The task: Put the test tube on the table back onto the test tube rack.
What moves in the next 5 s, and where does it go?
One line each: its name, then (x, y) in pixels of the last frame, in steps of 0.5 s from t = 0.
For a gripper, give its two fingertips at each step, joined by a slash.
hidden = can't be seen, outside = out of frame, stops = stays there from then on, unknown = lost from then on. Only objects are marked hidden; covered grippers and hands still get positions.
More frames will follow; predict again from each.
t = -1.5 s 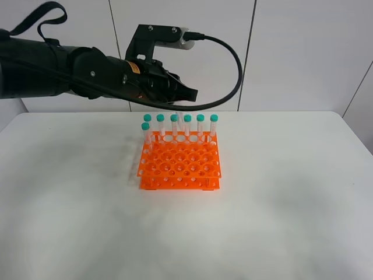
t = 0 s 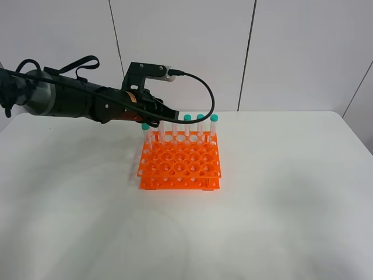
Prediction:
clear test tube with teal cap: (162, 126) (159, 127) (159, 128) (159, 132) (160, 136) (160, 140) stops
black robot gripper: (177, 116)/(173, 114) (175, 116)/(170, 114) (174, 117)/(170, 114) (175, 120)/(170, 118) (175, 125)/(170, 122) (175, 129)/(171, 127) (175, 129)/(169, 124) (175, 127)/(166, 120) (173, 121)/(162, 112) (168, 107)/(156, 96) (129, 99)/(117, 92)

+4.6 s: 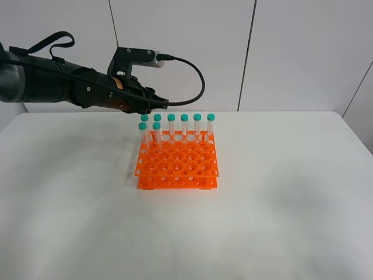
black robot gripper: (167, 105)/(156, 94) (124, 98)/(112, 92) (89, 114)/(79, 111) (81, 126)/(80, 115) (73, 120)/(71, 108) outside outside outside outside outside outside

